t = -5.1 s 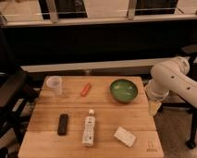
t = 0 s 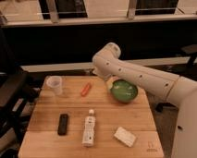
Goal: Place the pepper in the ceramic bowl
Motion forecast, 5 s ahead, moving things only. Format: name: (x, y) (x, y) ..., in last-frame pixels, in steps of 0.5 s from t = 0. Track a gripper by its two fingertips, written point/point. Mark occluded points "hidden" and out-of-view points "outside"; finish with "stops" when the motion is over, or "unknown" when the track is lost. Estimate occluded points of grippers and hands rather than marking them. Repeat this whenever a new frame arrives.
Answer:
robot's right gripper: (110, 88)/(96, 74) (107, 87)/(93, 73) (105, 86)/(91, 73) (104, 85)/(90, 72) (103, 84)/(89, 71) (102, 82)/(88, 71) (101, 82)/(87, 71) (100, 82)/(86, 72) (99, 83)/(85, 72) (98, 84)/(84, 74) (97, 85)/(83, 75)

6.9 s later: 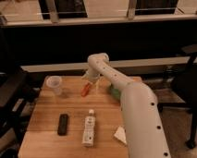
red pepper: (86, 89) (86, 89) (86, 89) (86, 89) (86, 89) (86, 89) (86, 90) (85, 89) (88, 86) (90, 82) (98, 80)
robot's right gripper: (96, 90)/(82, 82) (95, 90)/(81, 81) (95, 91)/(81, 83) (93, 93)/(79, 85) (93, 93)/(79, 85) (93, 93)/(79, 85) (91, 92)/(81, 87) (87, 89)/(86, 89) (87, 86)/(86, 85) (91, 82)/(90, 81) (102, 80)/(101, 80)

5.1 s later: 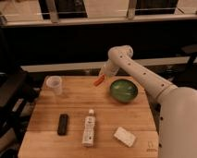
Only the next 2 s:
red pepper: (100, 80) (106, 80) (109, 80) (112, 80) (114, 80)
robot's right gripper: (103, 80)/(102, 79) (109, 81)/(108, 80) (111, 81)/(111, 80) (114, 80)/(114, 80) (118, 81)/(117, 80)

